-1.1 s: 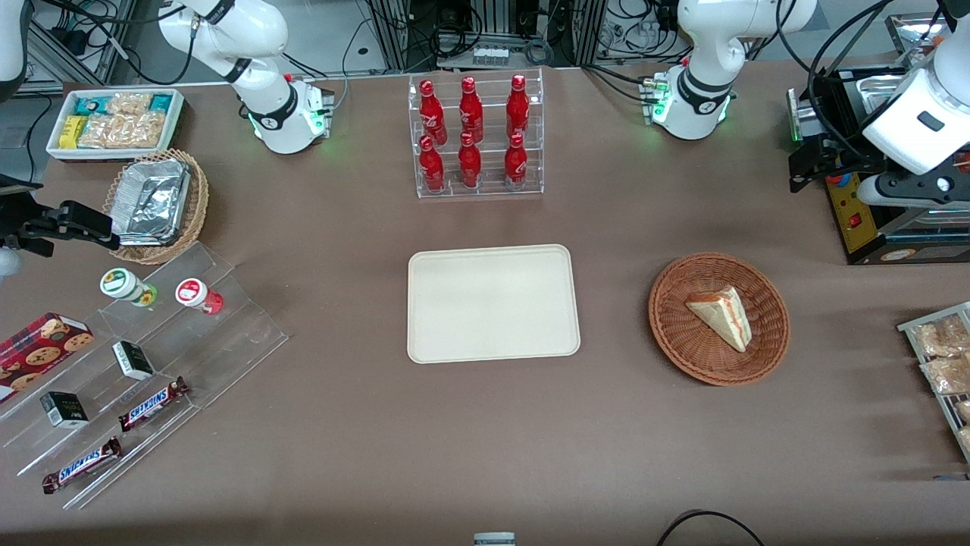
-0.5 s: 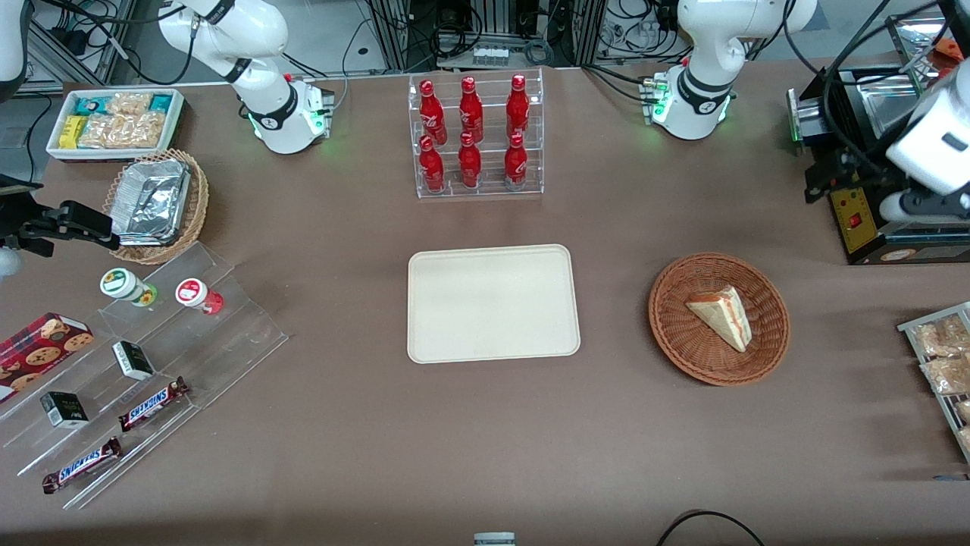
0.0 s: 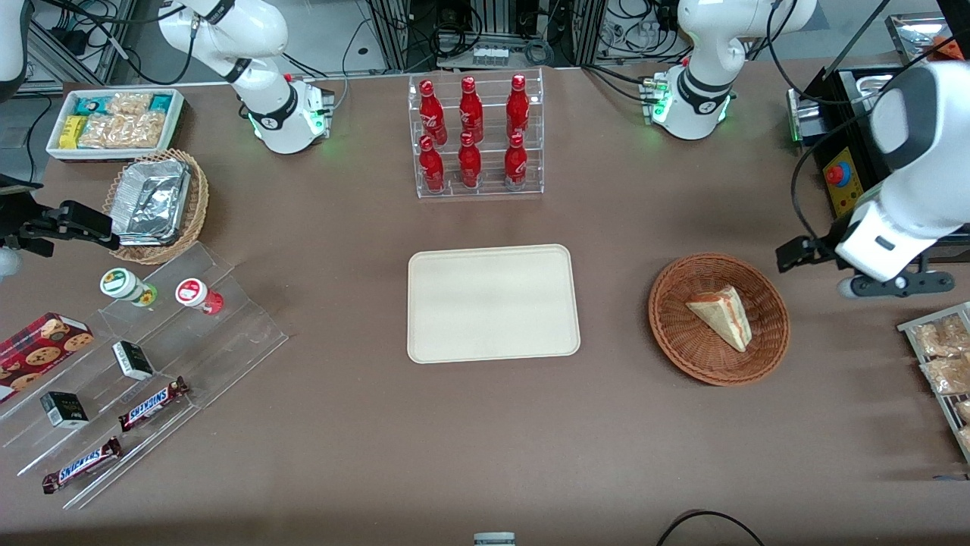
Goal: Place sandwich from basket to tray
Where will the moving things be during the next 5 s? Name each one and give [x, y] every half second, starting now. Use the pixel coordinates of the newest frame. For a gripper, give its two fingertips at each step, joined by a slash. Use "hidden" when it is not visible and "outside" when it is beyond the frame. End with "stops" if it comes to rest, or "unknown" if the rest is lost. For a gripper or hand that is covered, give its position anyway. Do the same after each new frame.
triangular sandwich: [724, 315] [724, 315] [724, 315] [724, 315] [724, 315] [725, 316] [728, 317] [732, 304] [667, 295] [564, 296] [509, 297]
gripper: [782, 268]/[836, 264] [754, 302]/[796, 286] [736, 322]/[769, 297] [723, 317]/[753, 292] [717, 309]/[746, 284] [710, 310]/[738, 285] [715, 307]/[728, 296] [728, 291]/[735, 287] [671, 271]/[680, 268] [552, 261]/[561, 260] [499, 275]/[506, 275]

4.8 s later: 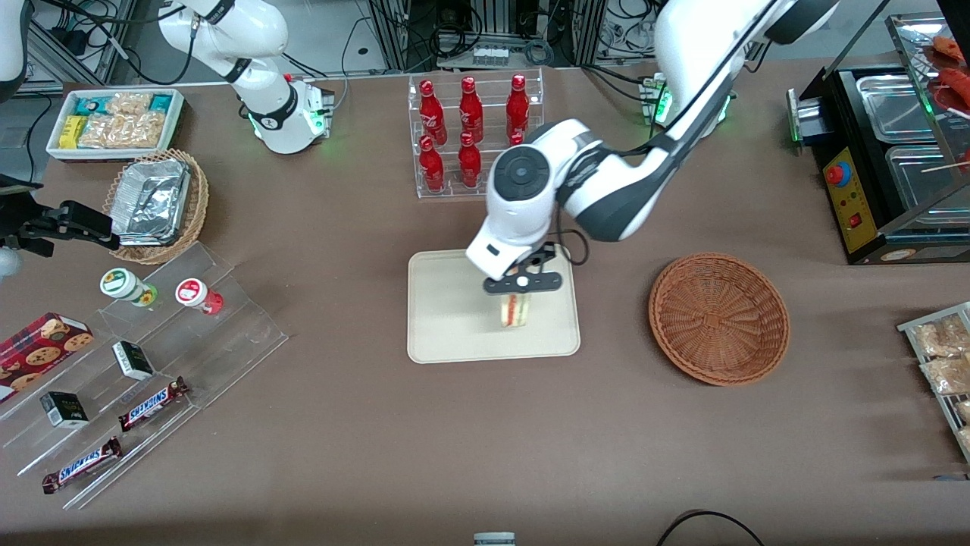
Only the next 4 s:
triangular sandwich: [514, 297] [503, 297] [493, 297] stops
gripper: [513, 270]/[521, 269] [490, 279]/[497, 278] [487, 282]/[494, 280] [477, 283]/[497, 279] [479, 285]/[520, 271] [553, 277]/[601, 257] [637, 265]/[692, 248] [702, 249]/[762, 239] [799, 219]/[865, 218]

